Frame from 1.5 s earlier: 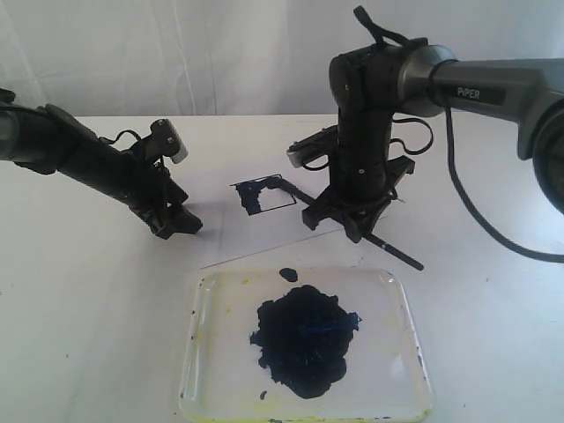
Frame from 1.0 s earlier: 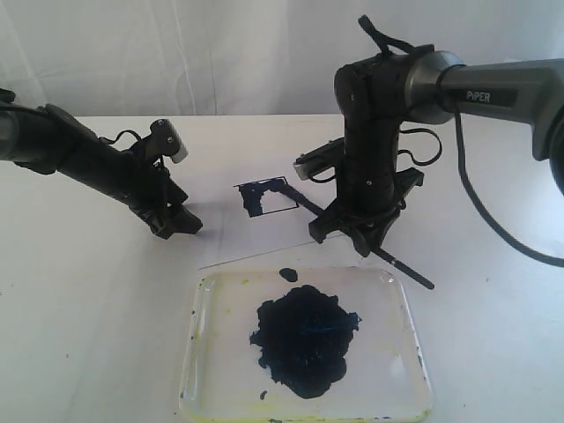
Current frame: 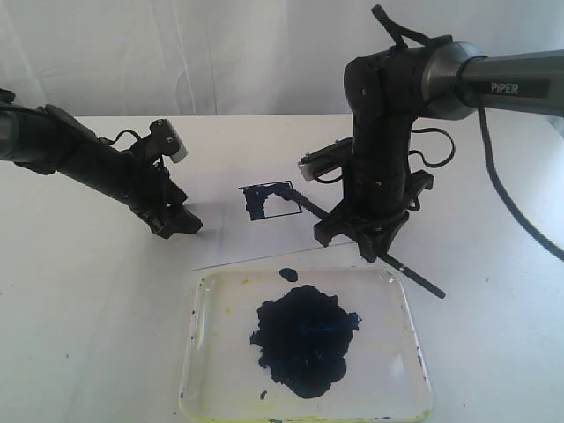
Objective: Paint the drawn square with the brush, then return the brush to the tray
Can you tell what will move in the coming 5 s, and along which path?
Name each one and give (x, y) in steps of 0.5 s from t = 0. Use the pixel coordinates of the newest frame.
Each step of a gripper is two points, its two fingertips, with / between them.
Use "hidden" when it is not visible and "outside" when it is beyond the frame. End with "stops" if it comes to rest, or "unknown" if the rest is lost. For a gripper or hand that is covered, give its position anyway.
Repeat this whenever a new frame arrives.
black paintbrush: (360, 240) (363, 247) (367, 254) (370, 256) (367, 259) (364, 261) (358, 263) (349, 263) (362, 263) (346, 263) (333, 263)
robot's right gripper: (396, 232)/(405, 229) (405, 249)/(413, 245) (402, 245)/(410, 242) (399, 242)/(408, 239) (402, 249)/(410, 245) (406, 249)/(414, 245) (390, 252)/(398, 249) (376, 251)/(384, 248) (400, 252)/(409, 248) (378, 252)/(386, 249) (359, 249)/(367, 247)

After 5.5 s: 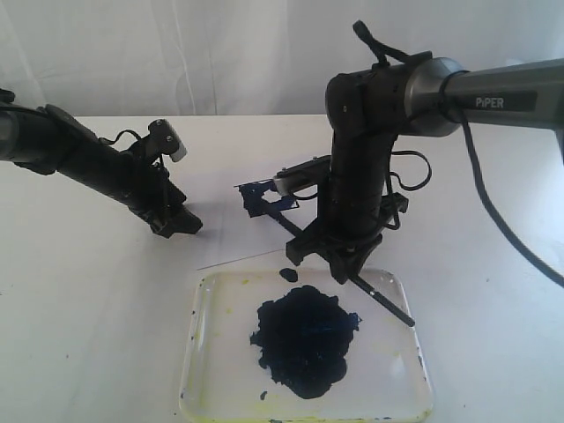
black paintbrush: (335, 262) (334, 267) (334, 263) (334, 257) (327, 256) (320, 255) (320, 249) (321, 243) (325, 236) (337, 226) (326, 223)
white paper with drawn square: (271, 205) (271, 205) (270, 204) (269, 203) (266, 200) (263, 197) (262, 197) (261, 196) stops
robot's right gripper: (364, 248)/(372, 245) (363, 257)/(371, 254) (381, 255)/(390, 252) (365, 244)/(374, 241) (354, 239)/(362, 237) (351, 240)/(359, 238) (359, 227)/(367, 225) (367, 222)/(375, 219) (359, 225)/(367, 222) (386, 220)/(393, 215) (365, 208)/(372, 203)

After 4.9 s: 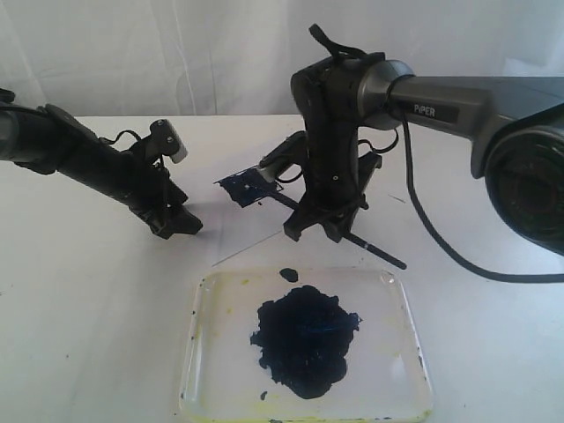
black paintbrush: (326, 223) (324, 221) (323, 219) (338, 203) (347, 191) (348, 185) (352, 189) (348, 192) (339, 189) (332, 189) (331, 192)
robot's right gripper: (370, 213)/(377, 209) (356, 200)/(363, 195) (363, 206)/(370, 201) (389, 195)/(394, 188) (402, 180)/(405, 172) (411, 172)/(414, 164) (399, 174)/(402, 166) (418, 177)/(421, 169) (412, 172)/(416, 165) (390, 173)/(394, 165) (387, 180)/(390, 172)

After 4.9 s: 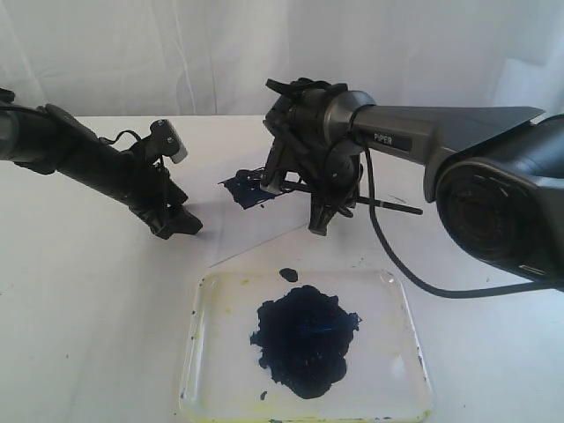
black paintbrush: (330, 193) (339, 188) (340, 189) (337, 193) (334, 189) (332, 181) (329, 174) (380, 219) (426, 277) (425, 291) (422, 297)
robot's right gripper: (386, 181)/(389, 174) (399, 180)/(403, 173) (406, 177)/(410, 169) (385, 178)/(389, 170) (408, 179)/(412, 172) (405, 167)/(410, 160) (376, 171)/(383, 166) (423, 207)/(428, 200) (505, 272)/(503, 263) (484, 275)/(482, 265) (479, 283)/(474, 262)

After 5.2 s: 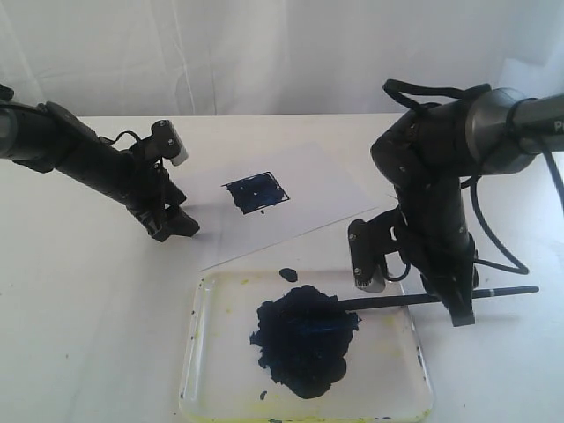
robot's left gripper: (181, 201)/(196, 232) (177, 194)/(190, 227) (153, 184)/(155, 185) outside outside outside outside outside outside outside outside
robot's right gripper: (479, 285)/(474, 260) (462, 271)/(467, 247) (482, 232)/(482, 232) outside outside outside outside outside outside outside outside

